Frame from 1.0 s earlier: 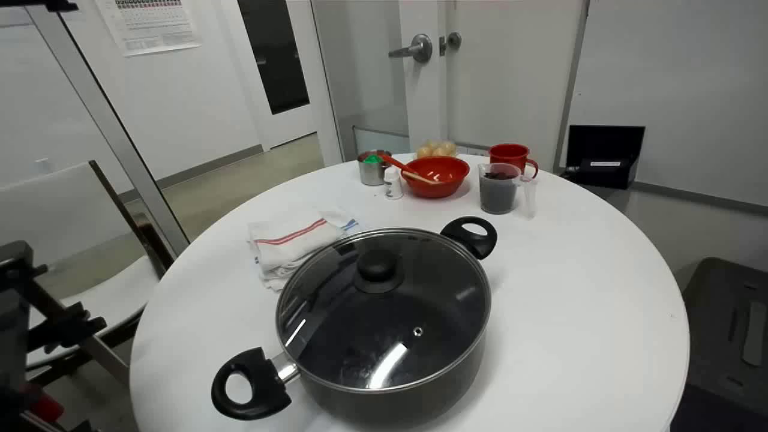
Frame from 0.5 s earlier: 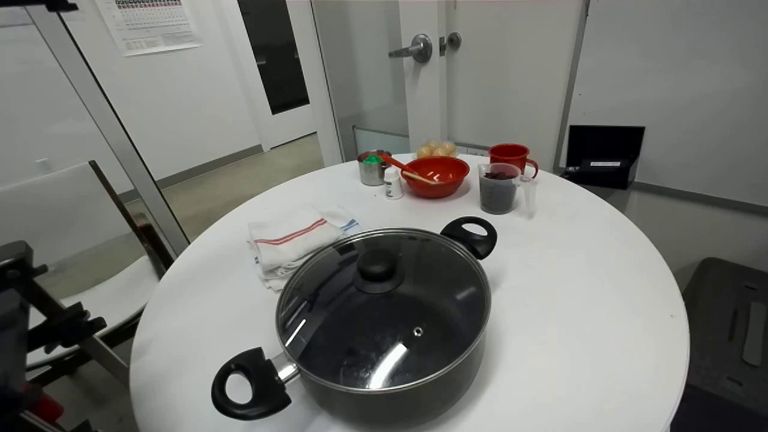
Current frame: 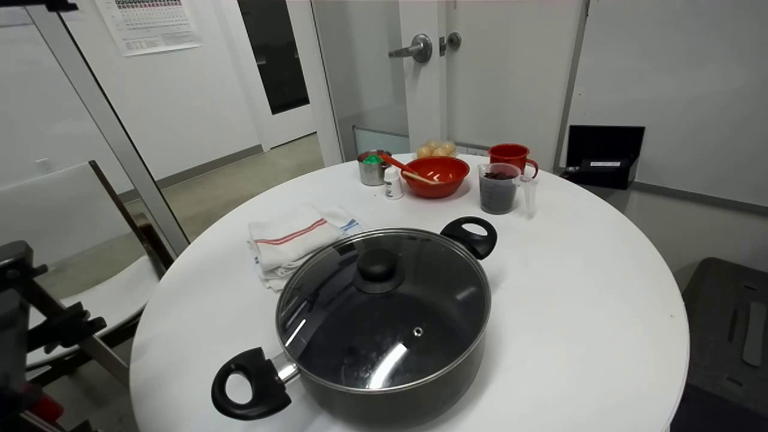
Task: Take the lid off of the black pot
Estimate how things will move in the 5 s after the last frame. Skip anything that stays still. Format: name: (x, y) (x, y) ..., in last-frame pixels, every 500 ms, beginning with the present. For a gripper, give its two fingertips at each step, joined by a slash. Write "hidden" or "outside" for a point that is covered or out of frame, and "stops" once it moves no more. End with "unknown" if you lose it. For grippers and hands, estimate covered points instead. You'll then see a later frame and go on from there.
glass lid with black knob: (384, 307) (384, 307) (384, 307) (384, 307) (384, 307) (384, 307) (384, 307) (384, 307) (385, 306) (383, 302) (373, 259)
gripper: outside outside outside (213, 155)/(234, 125) (275, 226)/(294, 188) (322, 263)/(340, 223) (354, 280)/(367, 240) (366, 296)/(383, 253) (374, 285)/(384, 261) (374, 282)/(383, 259) (362, 238)/(371, 216)

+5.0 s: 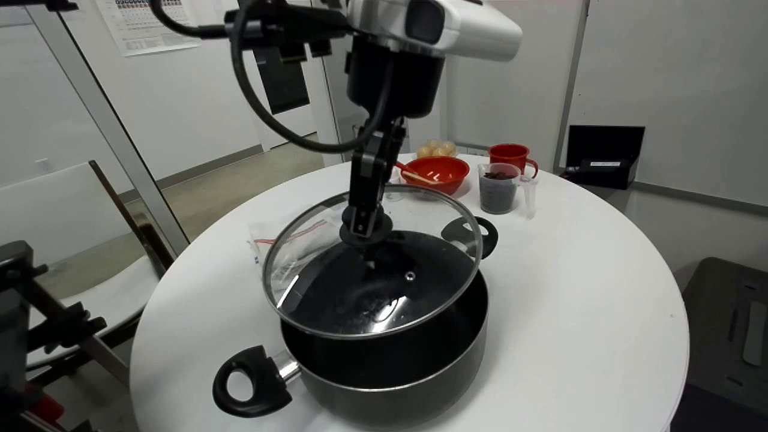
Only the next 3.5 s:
glass lid with black knob: (373, 259) (323, 205) (293, 160) (292, 153) (293, 160) (294, 177) (296, 204) (298, 231)
gripper: (362, 238)/(371, 216) (320, 179)/(322, 166) (296, 130)/(290, 128) (299, 122)/(288, 122) (302, 138)/(288, 137) (297, 160)/(283, 158) (296, 196)/(283, 192) (305, 220)/(294, 216)

